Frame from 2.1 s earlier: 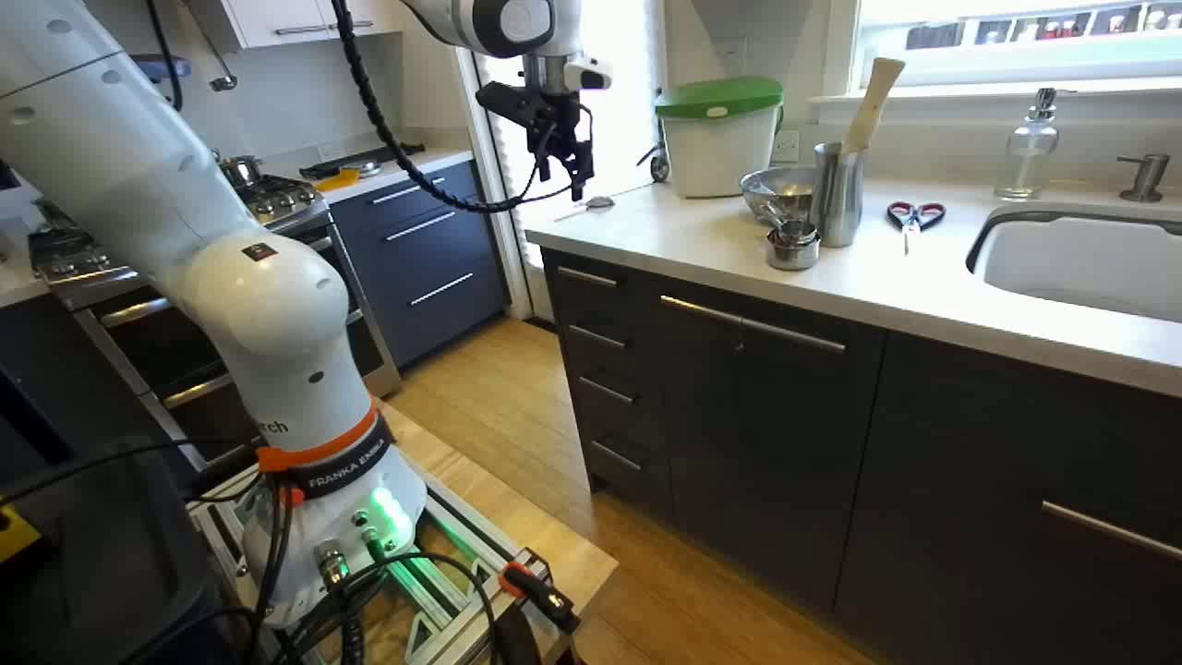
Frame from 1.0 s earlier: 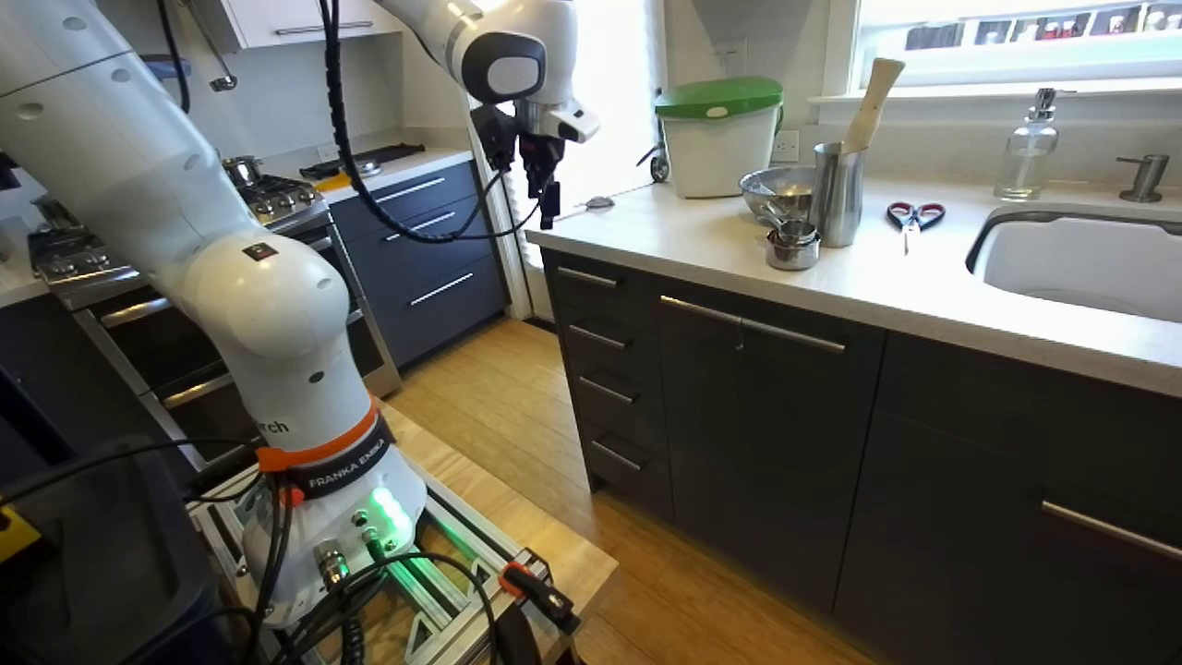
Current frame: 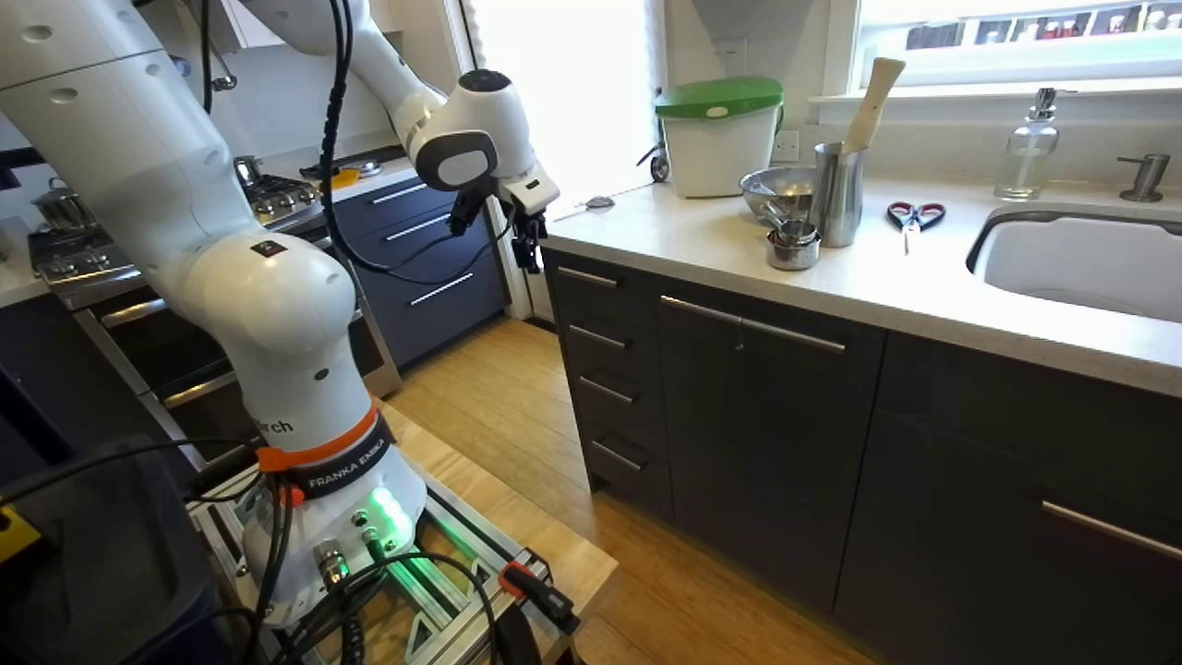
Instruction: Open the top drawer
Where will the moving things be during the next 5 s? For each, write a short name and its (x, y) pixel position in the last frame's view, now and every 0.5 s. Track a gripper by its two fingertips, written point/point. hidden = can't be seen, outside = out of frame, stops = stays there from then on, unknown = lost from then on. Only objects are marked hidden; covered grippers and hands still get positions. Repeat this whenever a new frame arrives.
gripper: (534, 272)/(541, 239) (545, 270)/(554, 236) (560, 282)/(574, 247) (565, 285)/(577, 250) (566, 282)/(578, 247) (566, 283)/(580, 247) (572, 284)/(584, 247) (572, 296)/(584, 259) (571, 301)/(584, 265) (589, 304)/(603, 267) (578, 309)/(593, 274)

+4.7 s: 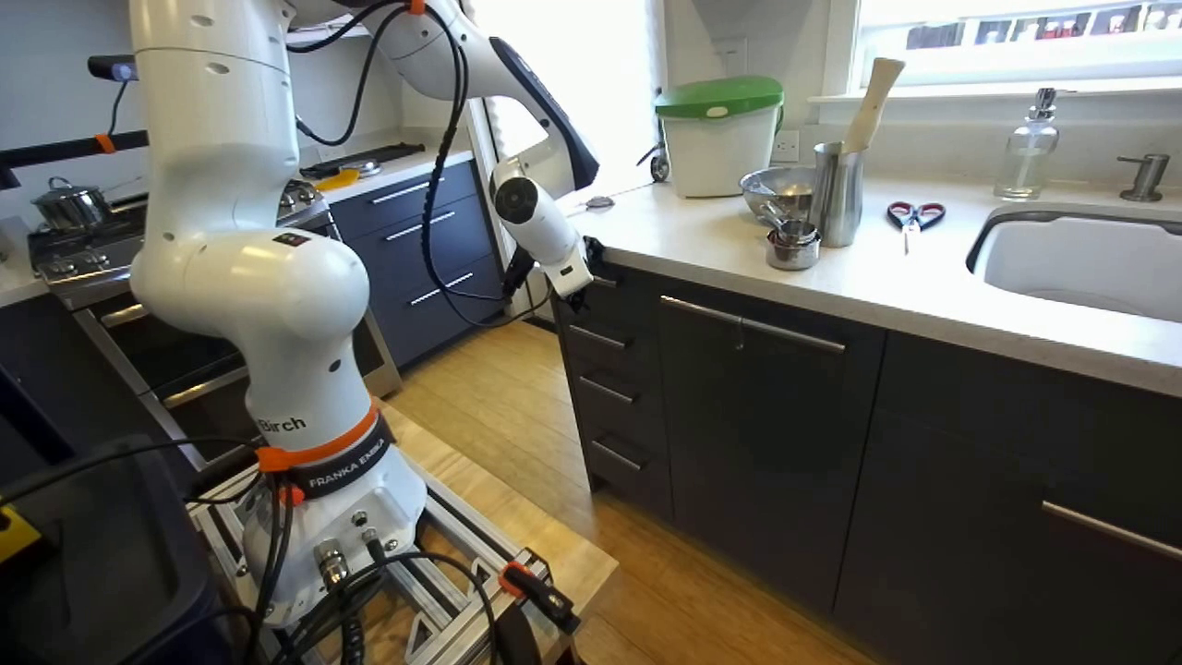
dark drawer with metal handle: (597, 290) (597, 290) (597, 290) (597, 290) (596, 290) (592, 293) (581, 301) (572, 307) stops
gripper: (584, 307)/(598, 270) (584, 302)/(594, 275) (590, 297)/(598, 277) (595, 284)/(598, 277) (591, 286)/(595, 279) (581, 291)/(584, 284) (545, 314)/(549, 306) (519, 330)/(526, 319) (500, 346)/(514, 316) (510, 350)/(522, 317) (495, 353)/(518, 320)

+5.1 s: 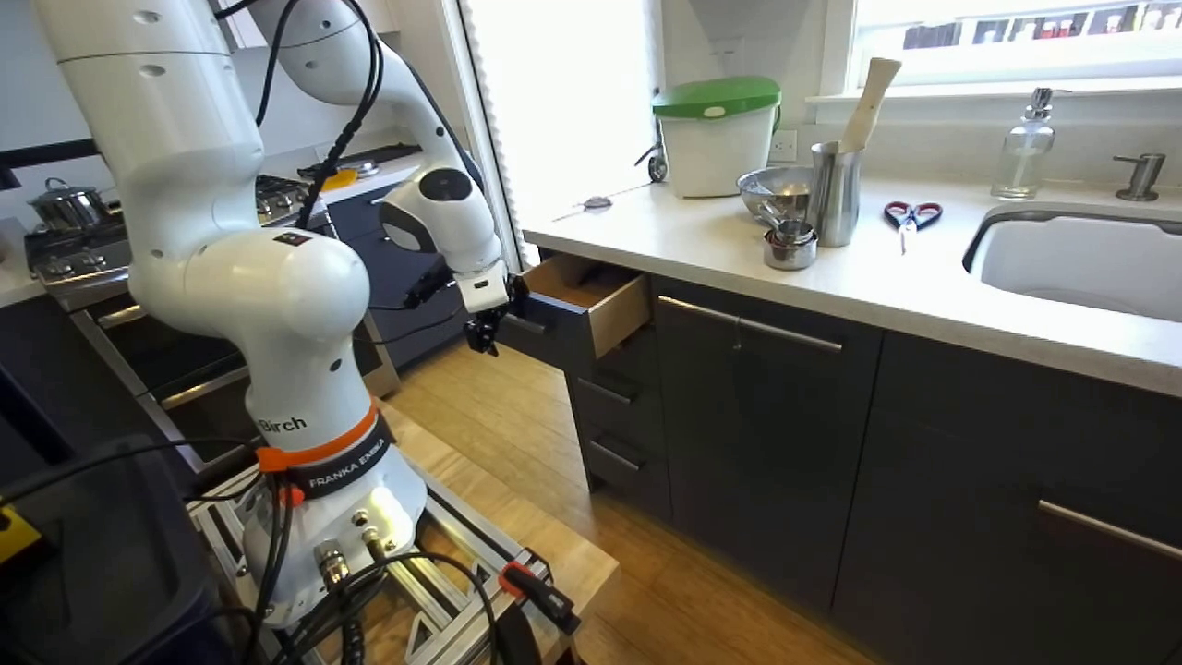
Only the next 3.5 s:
gripper: (493, 352)/(518, 320) (475, 352)/(510, 324) (462, 343)/(500, 312) (456, 311)/(488, 272) (456, 304)/(483, 266) (466, 287)/(488, 251) (503, 237)/(513, 210) (535, 221)/(533, 200)

